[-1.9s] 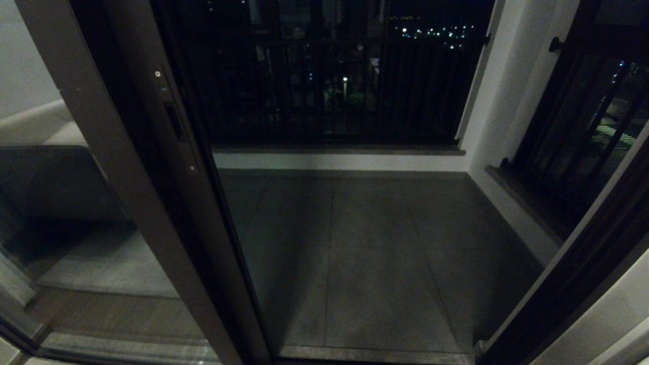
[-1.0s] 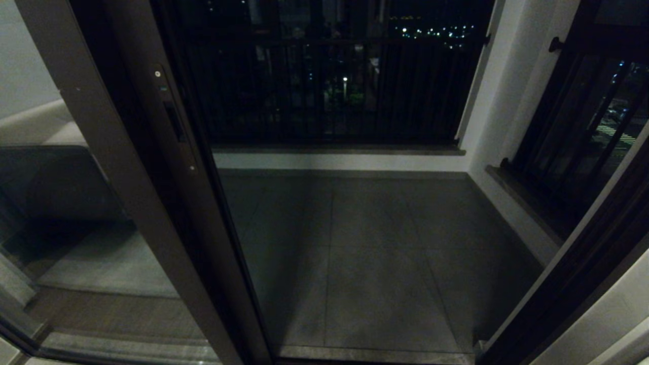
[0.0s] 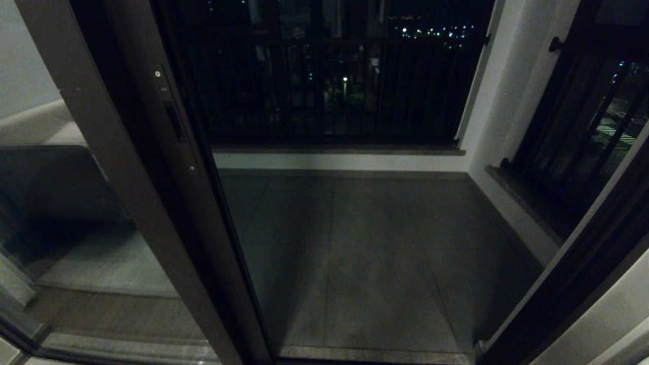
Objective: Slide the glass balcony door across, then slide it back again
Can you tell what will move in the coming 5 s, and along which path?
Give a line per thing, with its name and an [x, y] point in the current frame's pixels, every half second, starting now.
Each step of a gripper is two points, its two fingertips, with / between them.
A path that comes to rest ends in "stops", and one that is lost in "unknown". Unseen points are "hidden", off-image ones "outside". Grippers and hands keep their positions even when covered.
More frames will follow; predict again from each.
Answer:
robot's left gripper: outside outside outside [142, 115]/[144, 115] [180, 114]/[205, 114] [157, 100]/[192, 102] [161, 106]/[200, 109] [175, 107]/[214, 110] [187, 101]/[226, 105] [204, 101]/[243, 106] [218, 102]/[256, 106]

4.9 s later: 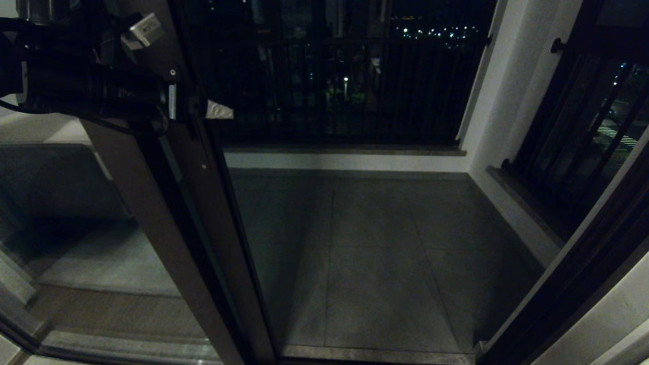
sliding glass door: [134, 182] [145, 182] [155, 182] [159, 182] [164, 182] [173, 182] [182, 181] [191, 181] [200, 180] [206, 180] [212, 179]
robot's left gripper: [214, 102]/[252, 106] [229, 103]/[269, 109] [246, 103]/[288, 110] [257, 104]/[300, 112] [269, 105]/[314, 113] [281, 106]/[327, 114] [293, 108]/[339, 115] [313, 108]/[361, 116] [325, 111]/[373, 120] [340, 118]/[389, 129] [354, 130]/[405, 143]

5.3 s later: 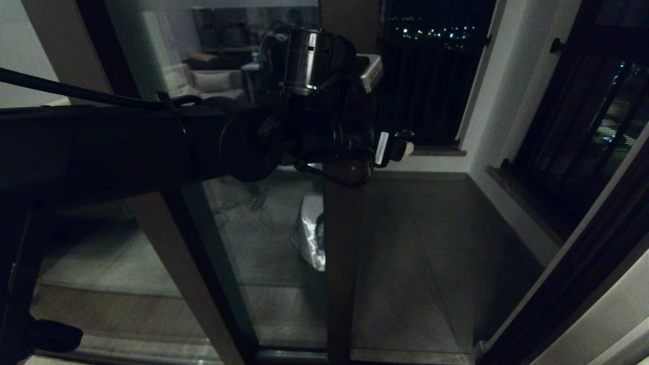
robot's left gripper: [363, 130]/[415, 143] [369, 122]/[427, 137] [329, 110]/[395, 124] [152, 108]/[226, 130] outside outside outside outside stops
robot's right gripper: outside outside outside outside outside outside outside outside outside outside [508, 163]/[508, 163]

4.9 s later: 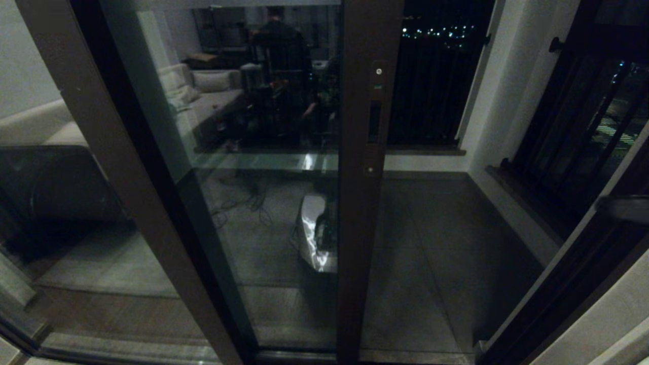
robot's right gripper: [578, 175]/[577, 175] [433, 137]/[435, 136] [418, 92]/[421, 92] [412, 113]/[414, 113] [389, 109]/[392, 110] [401, 111]/[403, 112] [437, 72]/[439, 72] [398, 117]/[400, 117] [402, 113]/[404, 113] [396, 109]/[398, 109] [389, 119]/[391, 119]

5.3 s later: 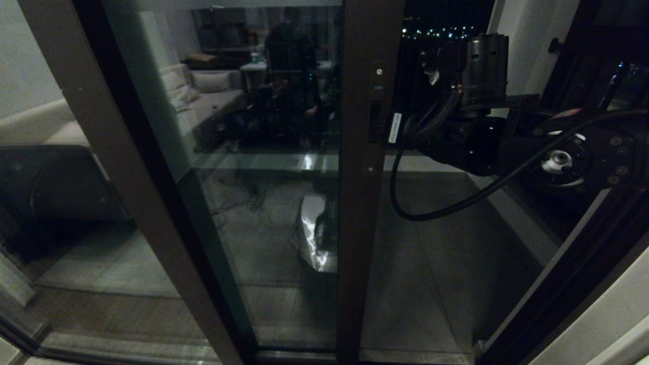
sliding glass door: [229, 177] [231, 177] [235, 177] [241, 177] [251, 177] [265, 177] [282, 176] [303, 176] [319, 175] [326, 174] [328, 174]
robot's right gripper: [394, 119]/[396, 119] [412, 110]/[414, 111] [420, 113]/[422, 113] [435, 114]/[437, 114] [456, 113]/[457, 113] [478, 115]/[480, 115] [510, 120]/[512, 120] [541, 122]/[543, 122] [564, 123]/[566, 123] [577, 122]/[580, 122] [588, 123]/[591, 124]

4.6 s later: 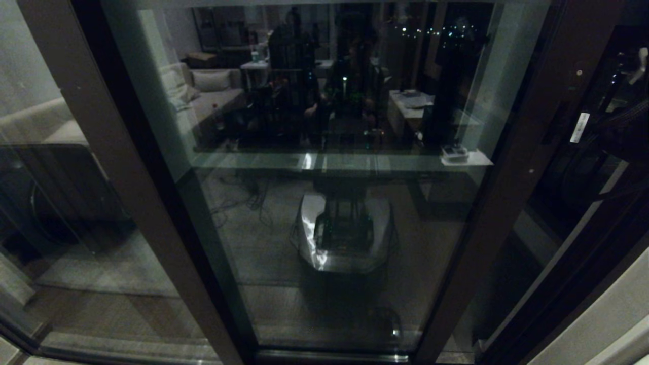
sliding glass door: [327, 174] [328, 174] [338, 174] [347, 174] [356, 174] [362, 174] [367, 174] [375, 173] stops
robot's right gripper: [580, 122]/[583, 123] [589, 124]/[591, 124] [599, 123]/[602, 123] [613, 121]/[615, 122] [622, 121]/[625, 121] [634, 123]/[636, 123] [641, 120]/[644, 120] outside outside outside outside

